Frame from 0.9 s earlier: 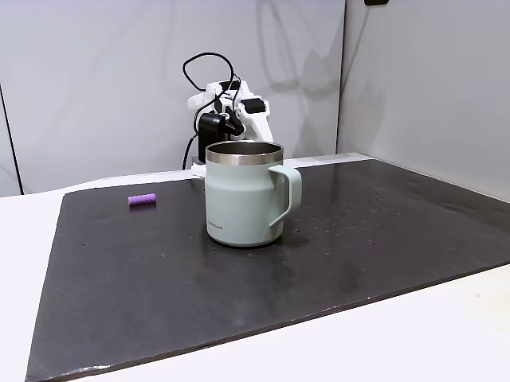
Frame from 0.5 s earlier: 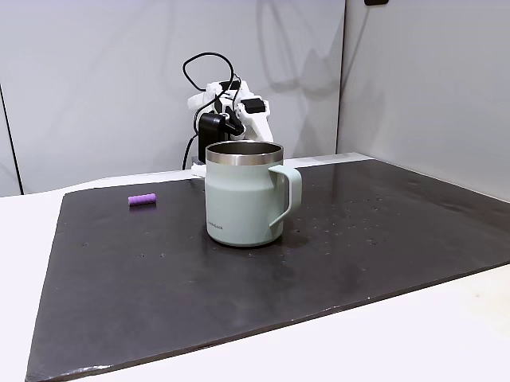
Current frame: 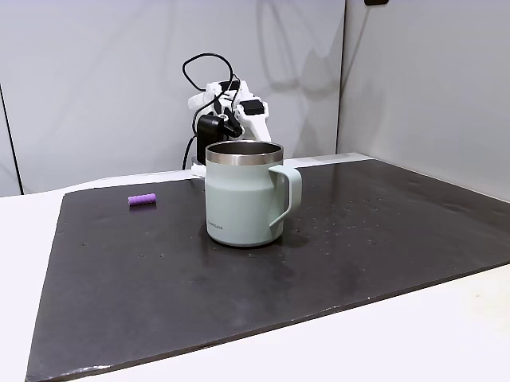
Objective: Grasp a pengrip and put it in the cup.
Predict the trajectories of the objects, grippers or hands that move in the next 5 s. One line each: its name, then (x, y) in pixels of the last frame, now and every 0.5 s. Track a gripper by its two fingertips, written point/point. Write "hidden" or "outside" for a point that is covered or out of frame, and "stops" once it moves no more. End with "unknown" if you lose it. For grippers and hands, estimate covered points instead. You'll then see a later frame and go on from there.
purple pen grip: (142, 200) (142, 200) (142, 200) (142, 200) (142, 200) (142, 200) (142, 200) (141, 189) (139, 163) (144, 112) (157, 78)
white robot gripper: (267, 161)/(262, 162) (253, 121)/(251, 123) (210, 95)/(210, 96) (160, 111)/(162, 112) (125, 123)/(131, 129) (132, 166)/(134, 164) (139, 194)/(139, 188) (143, 194)/(142, 188) (142, 167)/(142, 163) (147, 115)/(148, 113) (161, 81)/(163, 80)

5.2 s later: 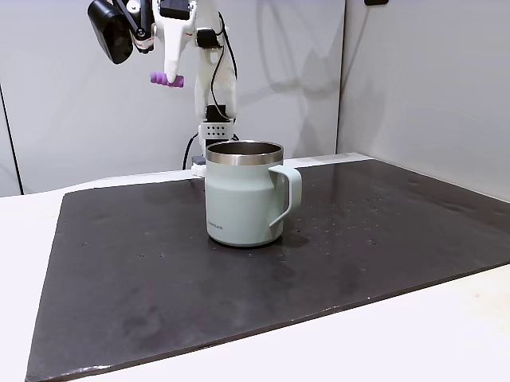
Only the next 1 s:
purple pen grip: (167, 80) (233, 86) (249, 106)
white robot gripper: (171, 82)/(172, 82) (238, 88)/(237, 87) (256, 76)/(245, 94)

